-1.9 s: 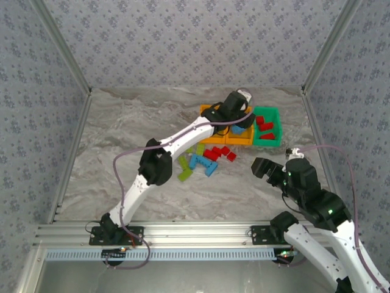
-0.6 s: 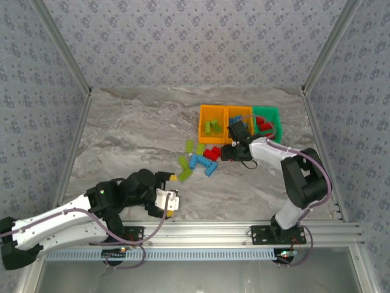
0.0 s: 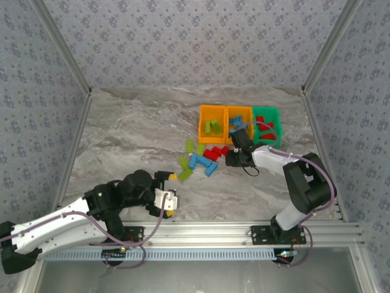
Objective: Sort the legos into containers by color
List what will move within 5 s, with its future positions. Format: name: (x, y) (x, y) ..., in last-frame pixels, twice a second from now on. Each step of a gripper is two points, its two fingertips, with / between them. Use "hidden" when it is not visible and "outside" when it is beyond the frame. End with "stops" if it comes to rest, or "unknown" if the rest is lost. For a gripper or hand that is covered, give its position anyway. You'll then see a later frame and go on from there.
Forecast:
green lego brick: (185, 175) (185, 175) (185, 175) (185, 175) hidden hidden (193, 174) hidden hidden hidden (214, 123)
robot's left gripper: (176, 180)/(175, 206) (172, 168)/(177, 195) (174, 169)/(179, 196) (180, 163)/(188, 187) (177, 166)/(195, 175) (181, 176)/(191, 182) (187, 179)/(191, 182) (206, 134)/(211, 137) (203, 126)/(213, 130) (178, 152)/(187, 168) (176, 174)/(178, 200)
robot's right gripper: (229, 160)/(238, 160) (256, 139)/(265, 142) (264, 118)/(275, 124) (254, 125)/(271, 133) (238, 156)/(259, 159) (236, 157)/(257, 159) (228, 163)/(248, 162) (232, 158)/(252, 158) (238, 160)/(259, 162) (210, 168)/(230, 172) (205, 171)/(220, 174)

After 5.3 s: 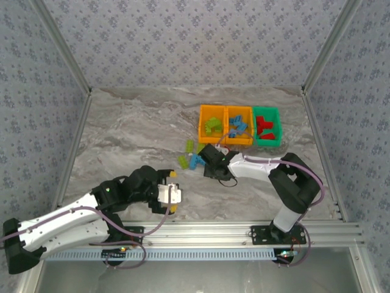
blue lego brick: (193, 161) (193, 161) (193, 161) (193, 161) hidden hidden hidden hidden hidden hidden (232, 127)
robot's left gripper: (176, 178)/(176, 204) (175, 176)/(177, 202) (175, 173)/(177, 199) (173, 169)/(179, 193) (173, 144)/(192, 157) (187, 160)/(197, 165) (191, 164)/(197, 167) (198, 148)/(203, 150) (230, 113)/(238, 116) (215, 126)/(224, 131) (177, 162)/(184, 185)
robot's right gripper: (209, 171)/(220, 173) (230, 168)/(235, 170) (243, 125)/(248, 126) (242, 118)/(253, 121) (239, 153)/(258, 154) (240, 165)/(259, 166) (238, 165)/(258, 166) (233, 161)/(251, 162) (250, 156)/(270, 160) (248, 161)/(269, 165) (216, 157)/(235, 160)

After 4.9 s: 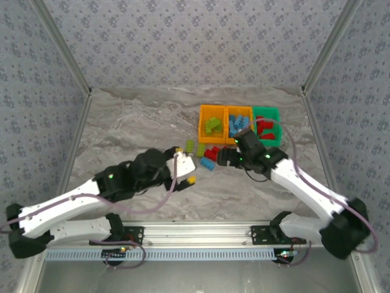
small red lego brick: (217, 151) hidden hidden hidden hidden (260, 133) hidden (260, 133) stops
robot's left gripper: (185, 155)/(194, 175) (170, 170)/(173, 195) (170, 172)/(173, 197) (170, 172)/(172, 197) (168, 163)/(176, 189) (168, 164)/(176, 189) (159, 138)/(180, 152) (169, 155)/(190, 152) (173, 163)/(188, 161) (173, 165)/(178, 165) (199, 119)/(205, 119)
robot's right gripper: (221, 158)/(241, 160) (209, 147)/(227, 154) (212, 149)/(224, 156) (220, 151)/(228, 156) (263, 123)/(271, 130) (262, 114)/(274, 125) (226, 137)/(244, 139) (205, 169)/(222, 163) (207, 171)/(226, 165) (207, 170)/(225, 164) (213, 161)/(233, 157)

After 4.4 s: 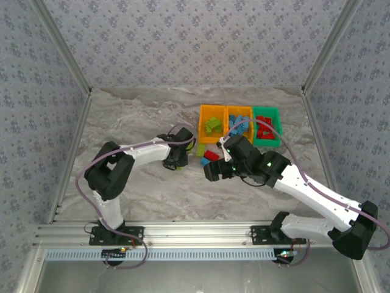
green lego brick: (180, 164) hidden hidden (219, 117) (219, 117) (219, 116) (219, 116) (219, 116) hidden hidden (219, 115)
green lego brick: (190, 146) (190, 146) (190, 146) (190, 146) hidden hidden hidden hidden (208, 126) stops
robot's left gripper: (174, 163)/(180, 163) (190, 132)/(196, 132) (209, 109)/(219, 110) (184, 126)/(197, 128) (150, 163)/(161, 180) (156, 169)/(166, 193) (156, 169)/(167, 193) (156, 168)/(166, 192) (156, 168)/(167, 192) (151, 164)/(166, 183) (168, 152)/(185, 159)
robot's right gripper: (207, 170)/(226, 165) (211, 162)/(231, 157) (221, 163)/(241, 161) (217, 165)/(238, 163) (186, 149)/(201, 148) (187, 148)/(198, 147) (187, 145)/(197, 145) (185, 148)/(190, 148) (198, 128)/(203, 128) (207, 119)/(218, 119) (218, 143)/(238, 140)

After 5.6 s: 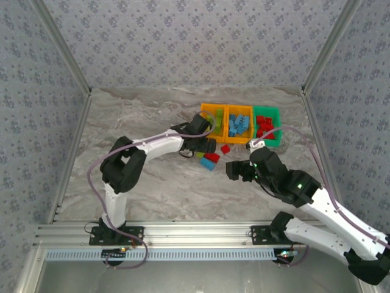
green lego brick: (202, 151) (200, 152) hidden hidden hidden (213, 120) stops
long red lego brick: (211, 156) (210, 157) (203, 161) (202, 162) (202, 162) (202, 162) (202, 162) hidden hidden hidden (264, 126)
robot's left gripper: (194, 145)/(211, 147) (194, 148)/(205, 150) (182, 157)/(187, 158) (201, 120)/(206, 121) (203, 113)/(213, 115) (180, 143)/(192, 155) (164, 175)/(171, 201) (165, 177)/(171, 203) (163, 174)/(170, 200) (160, 168)/(169, 194) (161, 168)/(170, 194)
robot's right gripper: (230, 164)/(252, 160) (229, 164)/(251, 161) (216, 168)/(237, 163) (214, 162)/(235, 158) (227, 164)/(248, 162) (208, 167)/(230, 163) (193, 163)/(212, 156) (195, 165)/(208, 160) (199, 147)/(211, 144) (257, 122)/(268, 127) (261, 113)/(276, 121)

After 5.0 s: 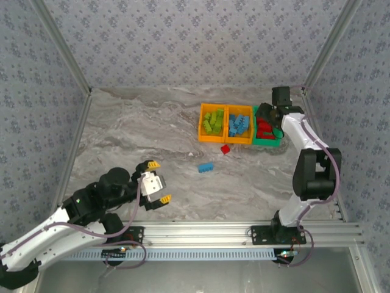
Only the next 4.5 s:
small red lego brick: (225, 149) (225, 149) (225, 149) hidden hidden (261, 121) stops
robot's left gripper: (161, 168)/(170, 194) (163, 170)/(172, 196) (164, 171)/(172, 197) (164, 171)/(172, 197) (164, 171)/(172, 196) (164, 170)/(172, 196) (162, 169)/(171, 194) (177, 153)/(193, 170) (200, 158)/(211, 168) (206, 169)/(209, 172)
robot's right gripper: (261, 113)/(276, 122) (224, 137)/(243, 137) (220, 150)/(233, 147) (222, 151)/(230, 150) (234, 140)/(241, 140) (267, 114)/(274, 117) (265, 119)/(281, 127) (226, 168)/(245, 167) (221, 180)/(240, 177) (221, 179)/(241, 177)

